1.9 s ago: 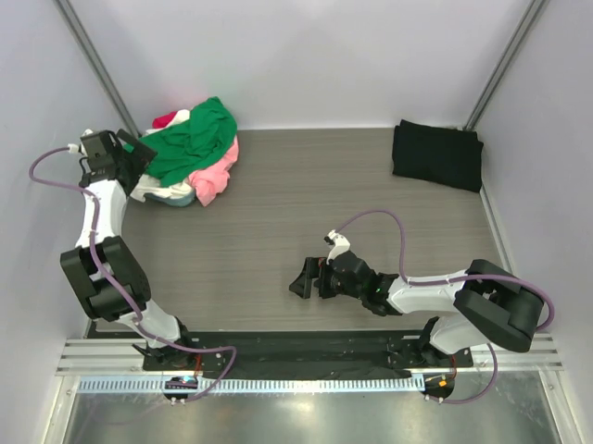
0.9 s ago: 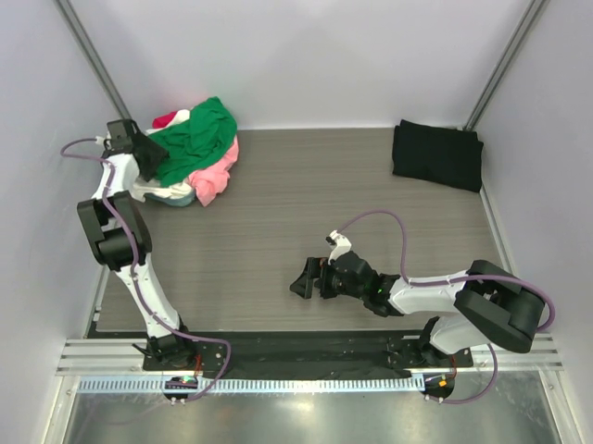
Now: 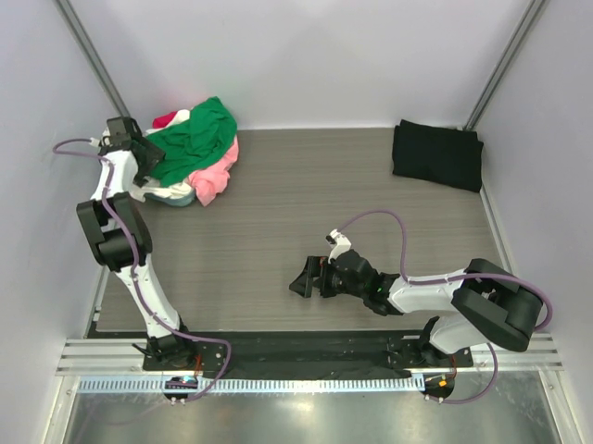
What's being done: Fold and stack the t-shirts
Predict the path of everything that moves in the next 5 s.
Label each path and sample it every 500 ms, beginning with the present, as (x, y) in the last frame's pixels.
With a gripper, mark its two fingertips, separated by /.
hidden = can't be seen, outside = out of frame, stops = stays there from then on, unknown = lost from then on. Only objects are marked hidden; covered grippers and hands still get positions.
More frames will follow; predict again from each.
green t-shirt: (192, 142) (193, 139) (194, 127) (224, 194) (255, 244) (256, 245) (257, 245) (268, 244) (283, 240) (293, 236) (314, 207)
robot's left gripper: (149, 179)/(162, 160) (165, 167)/(165, 166) (177, 67)/(177, 67) (224, 123)/(238, 109) (219, 218)/(243, 202) (194, 282)/(214, 260) (192, 280)/(209, 258) (205, 293)/(214, 278) (229, 280)/(241, 264) (252, 271)/(252, 271) (194, 171)/(194, 171)
robot's right gripper: (291, 286)/(313, 284) (291, 286)/(313, 284) (295, 286)/(317, 284) (342, 252)/(365, 253) (328, 267)/(359, 267) (312, 253)/(339, 255) (300, 239)/(312, 239) (337, 215)/(337, 215) (344, 224)/(345, 224) (353, 222)/(353, 223) (418, 153)/(419, 153)

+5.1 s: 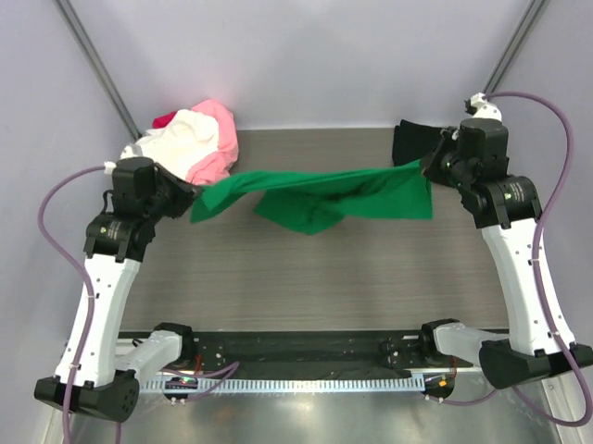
green t-shirt: (322, 196) (310, 226) (309, 242) (309, 242) (309, 242) (309, 242) (321, 232) (352, 223) (371, 255) (319, 236) (324, 224)
robot's left gripper: (200, 188)/(200, 188) (204, 253)/(219, 235) (226, 292)/(238, 281) (290, 294)/(309, 290) (321, 303)/(337, 305) (324, 312)/(324, 312) (306, 244)/(306, 244) (189, 182)/(189, 182) (189, 171)/(189, 171) (206, 196)/(224, 192) (228, 238)/(253, 232)
robot's right gripper: (425, 161)/(425, 161) (420, 200)/(420, 200) (411, 228)/(412, 228) (412, 235)/(412, 235) (414, 238)/(414, 238) (416, 239)/(416, 239) (437, 196)/(438, 196) (536, 175)/(536, 175) (553, 163)/(553, 163) (395, 180)/(423, 183) (394, 196)/(423, 205)

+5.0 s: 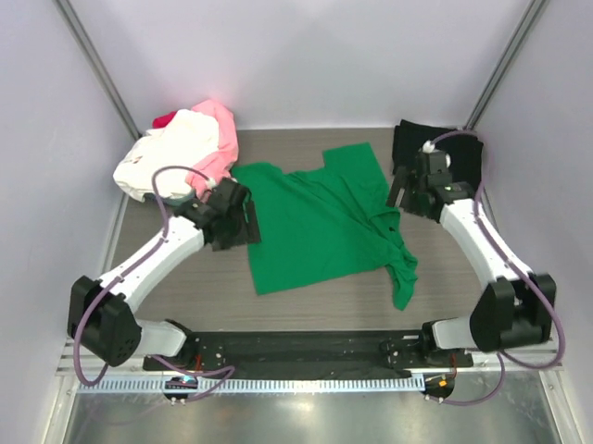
green t-shirt: (324, 223) (324, 223) (321, 226) (317, 229) stops
robot's left gripper: (232, 245)/(256, 240) (258, 290)/(268, 289) (242, 285)/(242, 285) (222, 290)/(223, 289) (205, 289)/(214, 284) (210, 296)/(228, 285) (218, 299)/(234, 288) (220, 299)/(236, 288) (220, 306)/(235, 296) (224, 310)/(236, 301) (215, 314)/(228, 304)
robot's right gripper: (390, 204)/(419, 212) (385, 219)/(413, 227) (380, 214)/(406, 221) (375, 204)/(397, 211) (378, 182)/(401, 189) (378, 259)/(402, 271) (387, 290)/(397, 300) (375, 306)/(387, 319) (379, 312)/(379, 312) (389, 292)/(389, 292) (407, 287)/(407, 287)

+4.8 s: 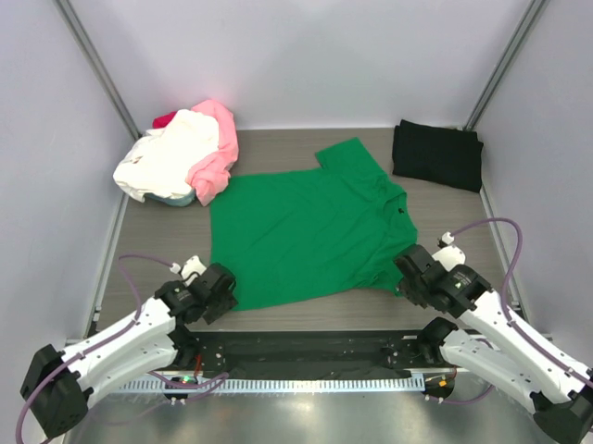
green t-shirt: (312, 228) (312, 230) (312, 230) (312, 230) (312, 230) (312, 228) (312, 220) (314, 214) (315, 206) stops
robot's left gripper: (222, 311)/(234, 302) (212, 322)/(225, 312) (210, 314)/(222, 306) (207, 314)/(222, 303) (212, 309)/(219, 305) (225, 289)/(225, 289) (209, 261)/(209, 261) (211, 254)/(211, 254) (213, 230)/(215, 229) (206, 251)/(219, 239) (211, 268)/(224, 256)
robot's right gripper: (401, 288)/(402, 288) (411, 286)/(411, 286) (413, 284)/(413, 284) (412, 284)/(413, 284) (412, 283)/(412, 283) (411, 276)/(412, 276) (401, 232)/(401, 232) (404, 205)/(404, 205) (392, 180)/(400, 182) (400, 213)/(424, 224) (403, 240)/(416, 250)

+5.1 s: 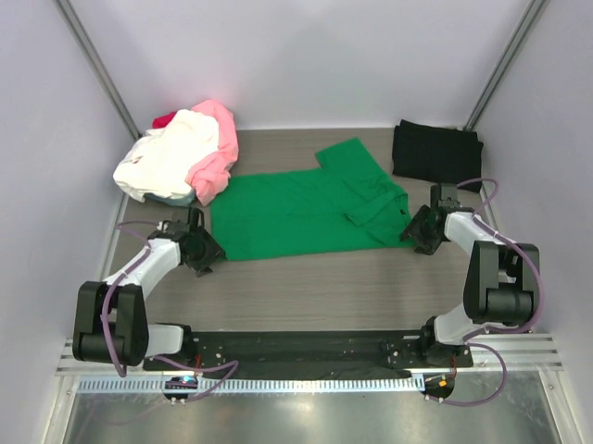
green t-shirt: (315, 206) (315, 207) (316, 216) (318, 237) (319, 241) stops
robot's left gripper: (212, 269)/(224, 258) (222, 255)/(223, 254) (211, 224)/(211, 224) (220, 287)/(221, 287) (210, 266)/(220, 254) (194, 254)/(208, 246) (191, 251)/(204, 242) (190, 250)/(203, 242) (200, 241)/(210, 235) (208, 210)/(217, 204) (204, 213)/(217, 206)
robot's right gripper: (403, 240)/(417, 250) (411, 239)/(412, 239) (429, 208)/(430, 209) (417, 277)/(418, 278) (412, 250)/(429, 273) (363, 173)/(388, 184) (350, 160)/(375, 164) (349, 163)/(354, 164) (365, 170)/(365, 170) (373, 171)/(374, 171) (370, 173)/(371, 173)

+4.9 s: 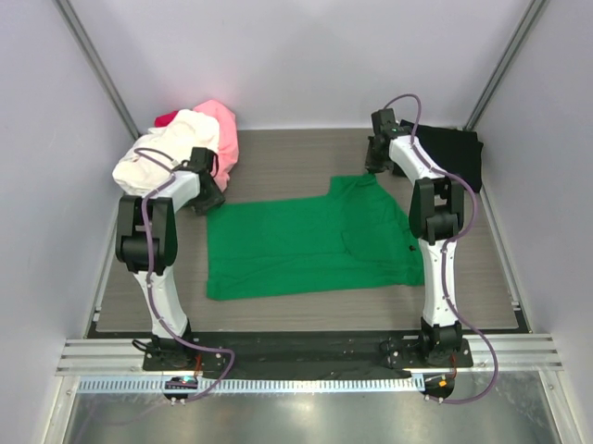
robot's left gripper: (204, 213)/(217, 206) (210, 210)/(212, 209) (210, 205)/(211, 205) (209, 215)/(209, 215) (206, 216)/(214, 212) (213, 206)/(220, 202) (222, 206)/(230, 202) (230, 202)/(230, 202) (223, 193)/(223, 193) (205, 192)/(205, 192) (204, 209)/(204, 209)
robot's right gripper: (370, 172)/(371, 172) (370, 176)/(371, 176) (374, 162)/(374, 162) (380, 180)/(380, 180) (394, 203)/(394, 204) (416, 218)/(416, 218) (413, 218)/(413, 218) (411, 220)/(412, 220) (400, 180)/(400, 180) (396, 186)/(396, 186) (407, 214)/(407, 214)

